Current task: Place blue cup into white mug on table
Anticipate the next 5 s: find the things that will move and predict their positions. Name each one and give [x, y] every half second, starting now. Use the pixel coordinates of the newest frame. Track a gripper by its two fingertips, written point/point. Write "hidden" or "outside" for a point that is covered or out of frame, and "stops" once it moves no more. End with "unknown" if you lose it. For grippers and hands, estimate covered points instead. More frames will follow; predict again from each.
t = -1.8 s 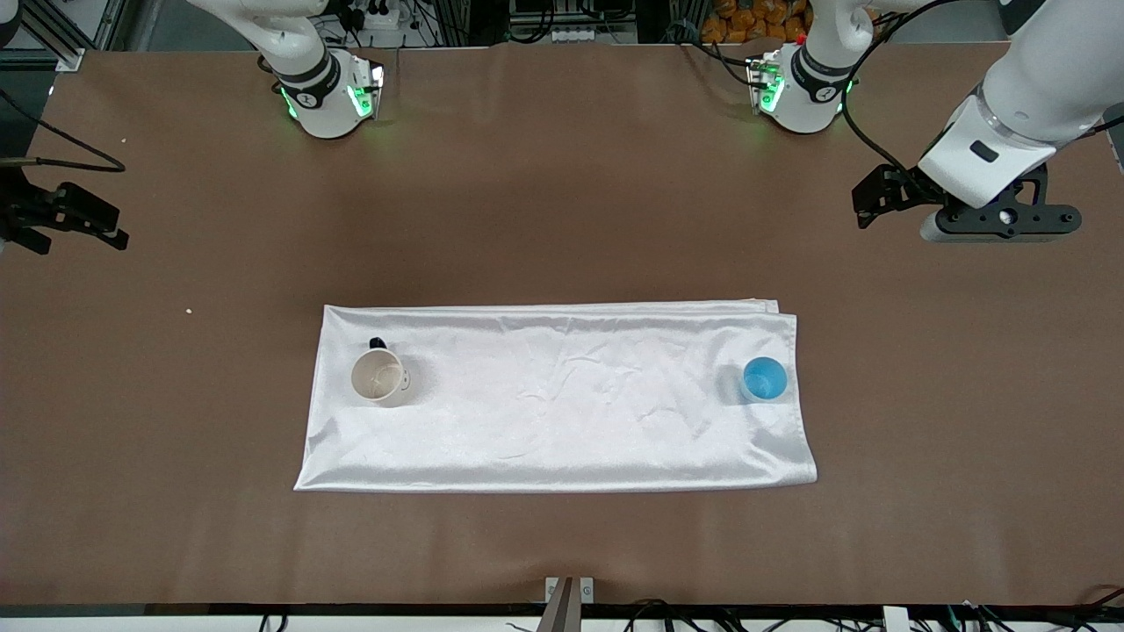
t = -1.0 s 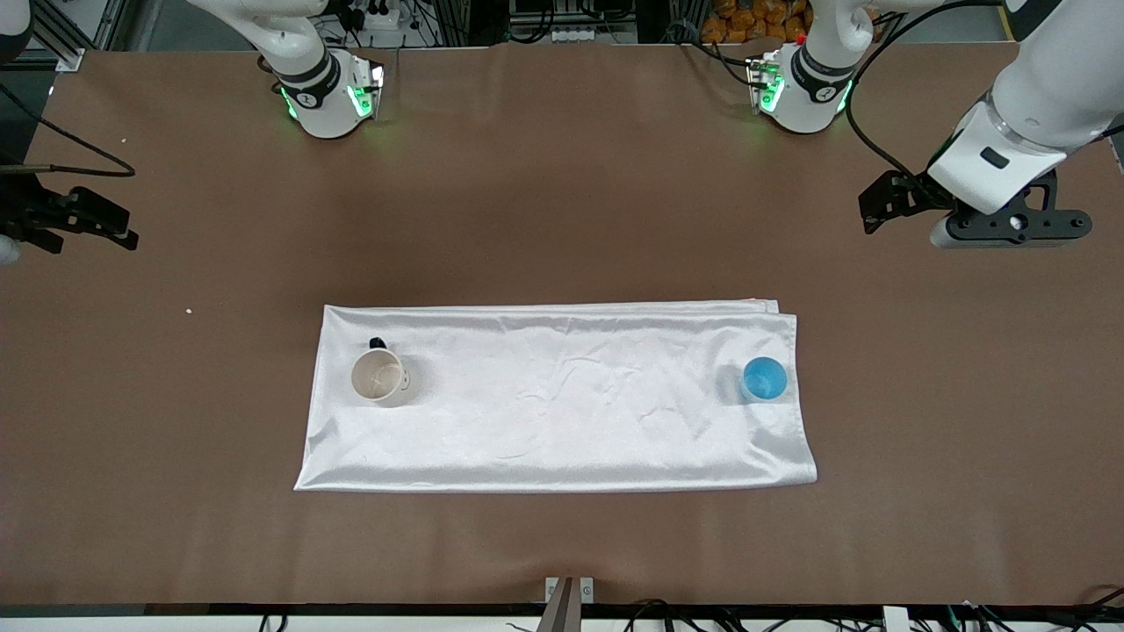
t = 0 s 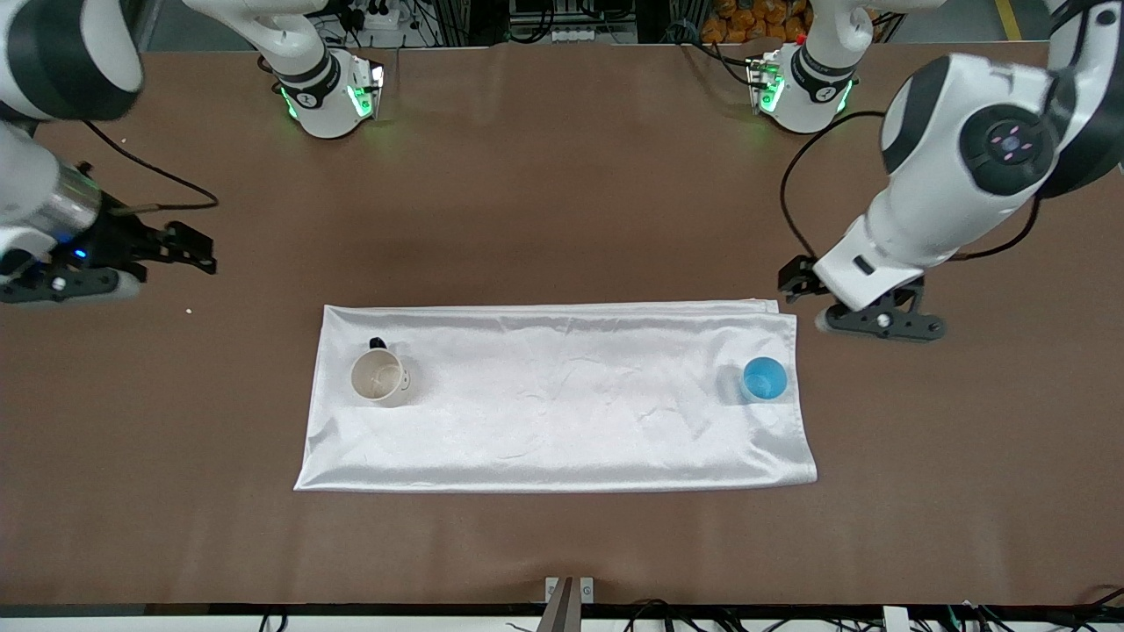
white mug: [379, 374] [379, 374] [379, 374] [381, 376] [385, 381] [389, 386] [393, 393] [421, 383] [494, 338] [530, 292] [551, 247]
blue cup: [762, 377] hidden hidden hidden hidden hidden [771, 391] [789, 391] hidden hidden [864, 225]
robot's left gripper: [790, 299]/[854, 307] [748, 343]/[807, 354] [731, 363]/[784, 373] [721, 379]/[772, 390] [716, 381]/[765, 392] [725, 384]/[756, 390] [742, 388]/[744, 389] [751, 392]/[754, 392] [789, 363]/[792, 363] [812, 273]/[816, 273] [832, 226]/[836, 226]
robot's right gripper: [148, 276]/[212, 268] [277, 339]/[332, 327] [343, 355]/[391, 343] [349, 353]/[396, 341] [357, 356]/[403, 344] [367, 373]/[403, 362] [386, 372]/[389, 371] [412, 363]/[416, 362] [497, 315]/[500, 315] [542, 266]/[545, 267] [553, 225]/[556, 225]

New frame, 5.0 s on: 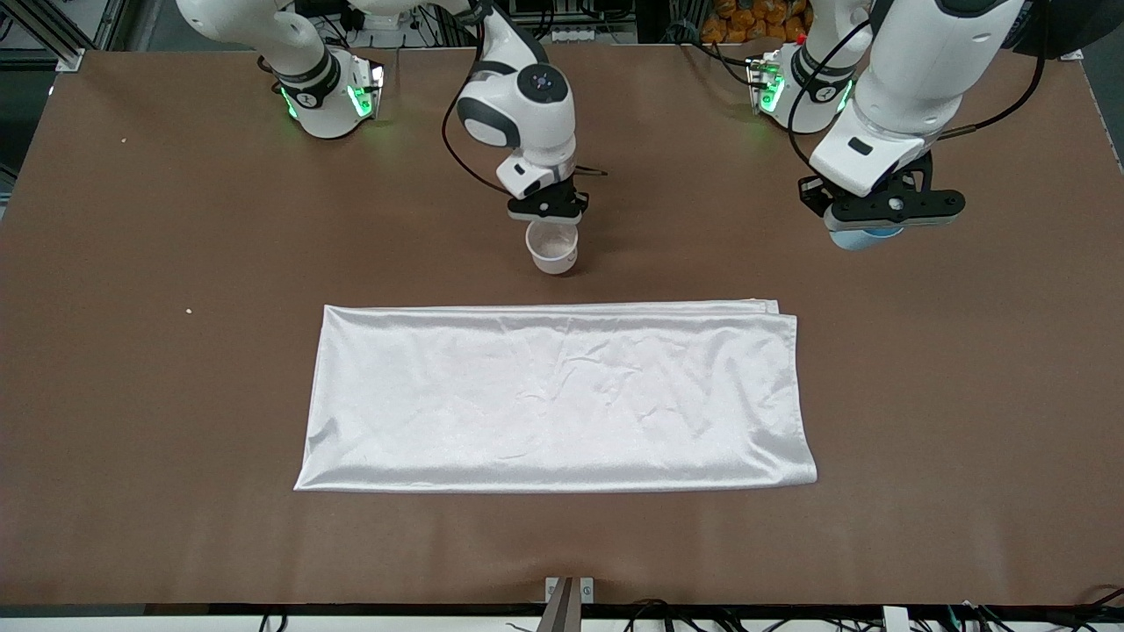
blue cup: [864, 225] [855, 222] [845, 219] [836, 216] [821, 210] [794, 205] [720, 203] [645, 202] [581, 202] [561, 210] [555, 219]
robot's left gripper: [832, 226]/[836, 226] [829, 226]/[833, 225] [819, 223]/[823, 223] [803, 217]/[806, 217] [791, 212]/[794, 213] [770, 203]/[773, 203] [738, 189]/[741, 189] [619, 170]/[621, 171] [553, 196]/[555, 197] [540, 204]/[542, 205] [535, 209]/[537, 210]
robot's right gripper: [554, 224]/[557, 224] [560, 207]/[563, 208] [561, 209]/[564, 210] [556, 206]/[583, 214] [554, 195]/[596, 206] [550, 195]/[595, 206] [467, 272]/[516, 280] [321, 337]/[376, 338] [238, 327]/[295, 328] [173, 300]/[242, 297] [134, 262]/[211, 259]

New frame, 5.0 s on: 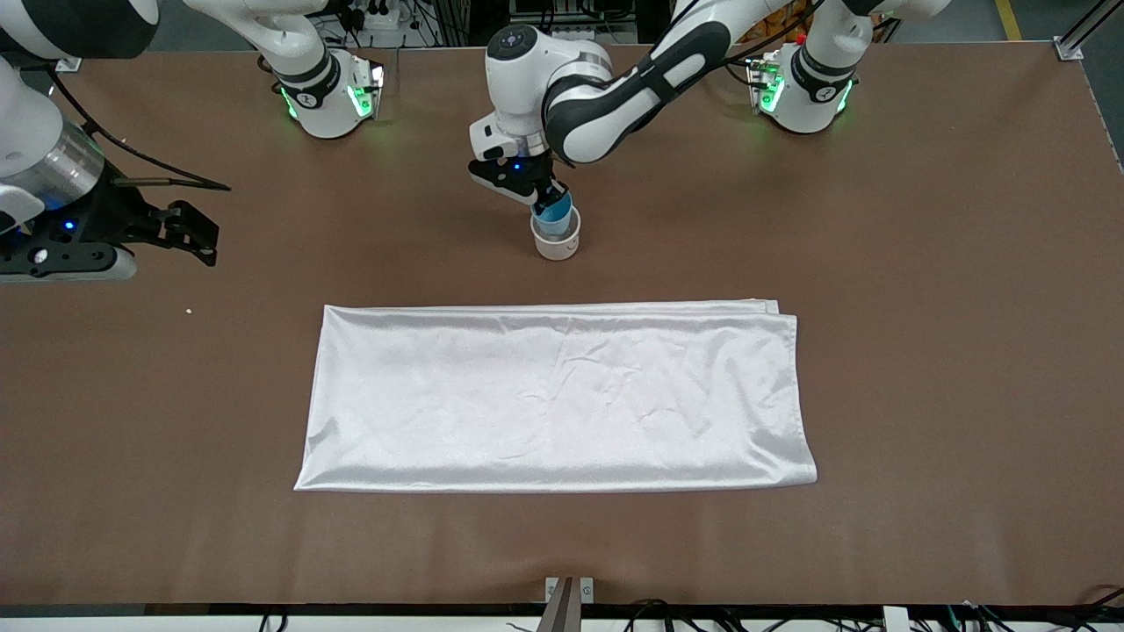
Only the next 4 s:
robot's left gripper: [535, 209]/[537, 210] [525, 209]/[545, 217] [512, 199]/[557, 214] [578, 183]/[632, 200] [705, 179]/[772, 184] [817, 216]/[885, 207] [861, 237]/[929, 225] [865, 251]/[934, 238] [855, 248]/[923, 236]
robot's right gripper: [134, 262]/[210, 259] [143, 244]/[217, 240] [141, 232]/[214, 230] [99, 231]/[176, 231] [90, 222]/[166, 220] [97, 227]/[171, 225] [93, 228]/[166, 226] [94, 231]/[167, 230] [98, 236]/[171, 235]

